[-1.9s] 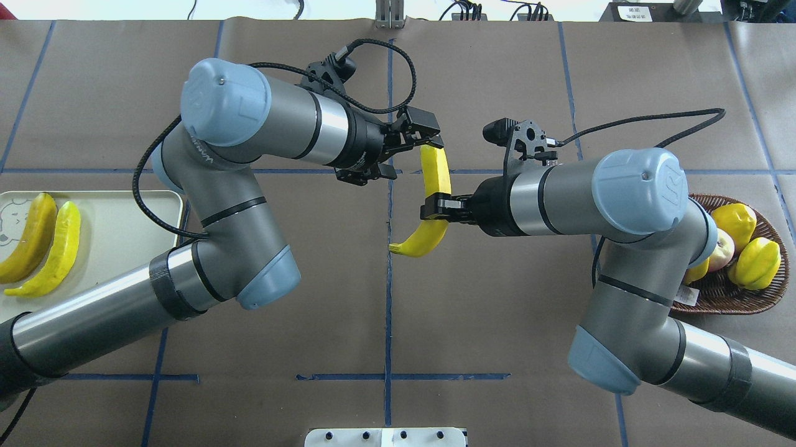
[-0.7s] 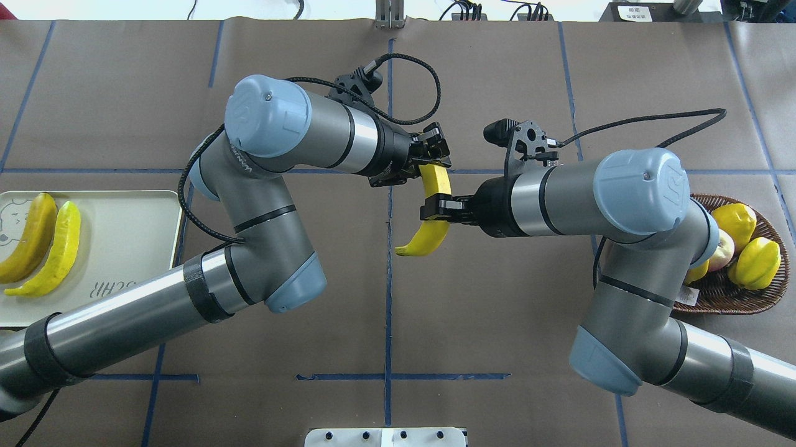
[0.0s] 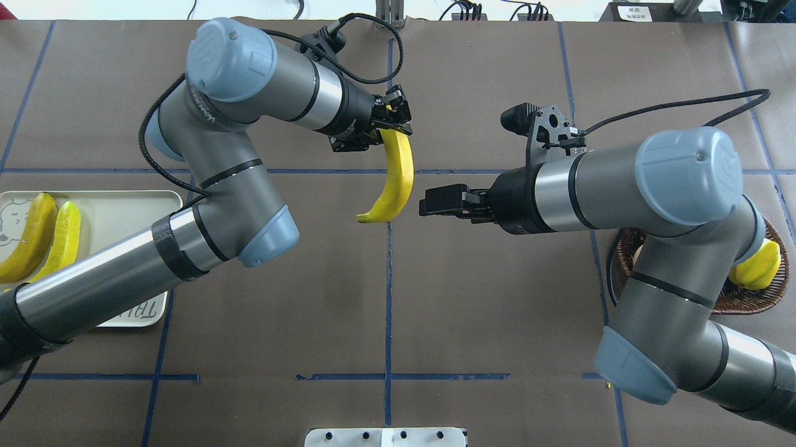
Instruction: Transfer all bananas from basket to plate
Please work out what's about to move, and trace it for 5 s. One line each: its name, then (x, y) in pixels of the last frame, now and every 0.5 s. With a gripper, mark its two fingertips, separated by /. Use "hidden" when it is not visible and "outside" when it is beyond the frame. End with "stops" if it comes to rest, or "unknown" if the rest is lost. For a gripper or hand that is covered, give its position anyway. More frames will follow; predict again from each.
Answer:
yellow banana: (393, 178) (229, 184) (145, 214) (89, 243) (106, 247) (106, 247) hidden hidden hidden hidden hidden
yellow banana: hidden (687, 231) (687, 231) (687, 231) (687, 231) (687, 231) (687, 231) (687, 231) (687, 231) (691, 230) (703, 223)
robot's left gripper: (390, 140)/(405, 131) (237, 145)/(252, 139) (113, 196)/(130, 193) (81, 212)/(109, 209) (92, 204)/(141, 199) (148, 178)/(195, 171) (187, 184)/(234, 174) (201, 192)/(247, 182) (208, 188)/(254, 178) (209, 189)/(256, 179) (212, 193)/(258, 183)
robot's right gripper: (424, 208)/(471, 215) (477, 182)/(525, 194) (502, 170)/(549, 185) (508, 169)/(554, 184) (543, 173)/(590, 184) (644, 203)/(691, 201) (679, 220)/(727, 214) (668, 239)/(715, 230) (670, 242)/(711, 234) (681, 236)/(708, 232) (691, 227)/(711, 224)

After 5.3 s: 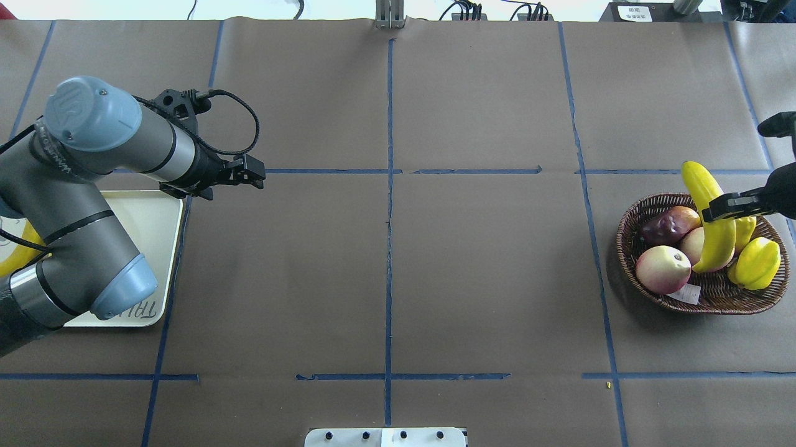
yellow banana: (711, 216) (693, 184) (589, 161) (489, 183) (445, 208) (428, 219) (425, 222) (427, 223) (385, 214) (311, 198) (187, 229)
robot's left gripper: (213, 194)/(259, 184) (222, 194)/(268, 183) (259, 190)/(301, 169) (305, 178)/(341, 145) (355, 168)/(392, 132) (395, 174)/(431, 136) (419, 199)/(452, 168) (432, 192)/(448, 178) (422, 176)/(437, 162) (325, 164)/(339, 152) (186, 199)/(205, 193)
robot's right gripper: (704, 216)/(724, 214) (690, 177)/(707, 178) (579, 149)/(595, 154) (483, 180)/(499, 187) (437, 211)/(453, 216) (423, 220)/(440, 225) (422, 220)/(439, 225) (422, 218)/(440, 224) (418, 212)/(459, 224) (464, 189)/(504, 204) (539, 164)/(582, 174)

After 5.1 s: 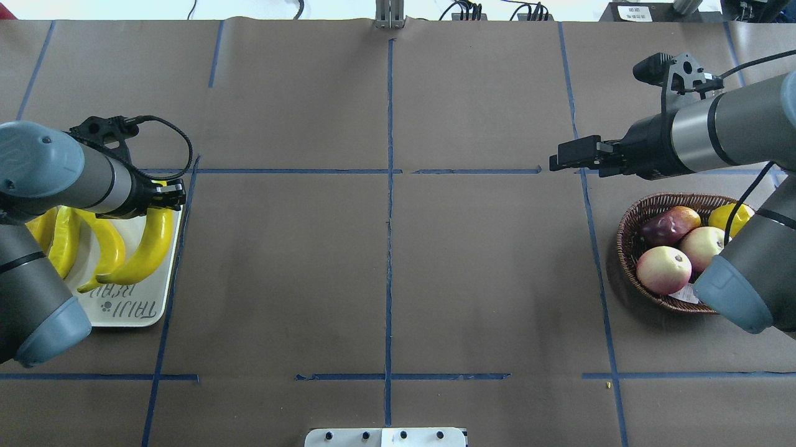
robot's left gripper: (162, 208)/(181, 203) (132, 218)/(152, 213) (113, 207)/(156, 198) (119, 202)/(170, 193) (72, 172)/(126, 174) outside/(1, 148) outside outside outside outside outside
robot's right gripper: (550, 164)/(595, 170) (563, 160)/(609, 163) (564, 159)/(610, 162) (596, 150)/(645, 150) (683, 138)/(734, 129) outside outside outside outside outside outside

